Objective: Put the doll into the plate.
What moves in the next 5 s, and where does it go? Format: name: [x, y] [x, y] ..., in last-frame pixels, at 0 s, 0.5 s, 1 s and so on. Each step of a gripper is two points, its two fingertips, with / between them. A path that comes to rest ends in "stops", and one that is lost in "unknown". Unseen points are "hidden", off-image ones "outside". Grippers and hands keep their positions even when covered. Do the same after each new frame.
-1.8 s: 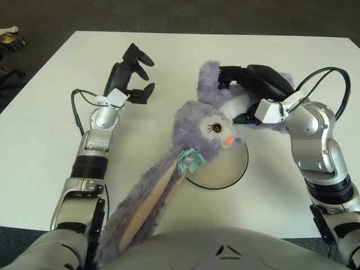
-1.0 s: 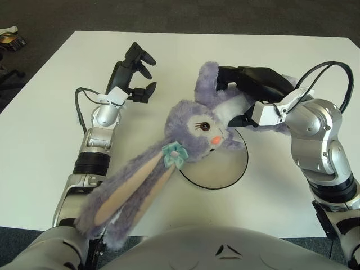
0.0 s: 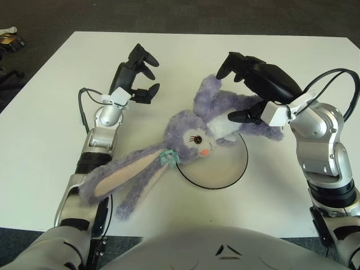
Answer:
left gripper: [159, 84]/[158, 65] [160, 84]/[159, 66] [161, 84]/[161, 66] [161, 84]/[161, 66] [162, 84]/[162, 67] [162, 85]/[162, 68] [162, 85]/[163, 69] [162, 84]/[163, 69] [162, 83]/[163, 69] [162, 79]/[163, 68] [161, 74]/[162, 65]
right gripper: [228, 116]/[217, 78] [233, 115]/[220, 77] [239, 113]/[225, 76] [243, 112]/[230, 74] [250, 102]/[240, 65] [268, 75]/[263, 41] [280, 56]/[277, 27] [284, 51]/[275, 27] [287, 47]/[275, 26] [281, 46]/[282, 25] [280, 43]/[287, 25]

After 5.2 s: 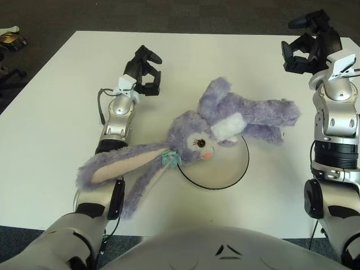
left gripper: [160, 71]/[161, 62] [159, 68]/[160, 60] [160, 66]/[161, 58] [161, 69]/[161, 62] [160, 73]/[161, 67] [160, 77]/[161, 71] [157, 79]/[158, 74] [154, 80]/[156, 75] stops
right gripper: [282, 41]/[289, 26] [279, 47]/[283, 41] [280, 49]/[283, 47] [279, 60]/[283, 57] [278, 69]/[282, 64] [277, 72]/[280, 69] [272, 80]/[274, 79] [276, 79]/[277, 78] [275, 80]/[276, 81] [274, 82]/[275, 83] [274, 85]/[274, 86]

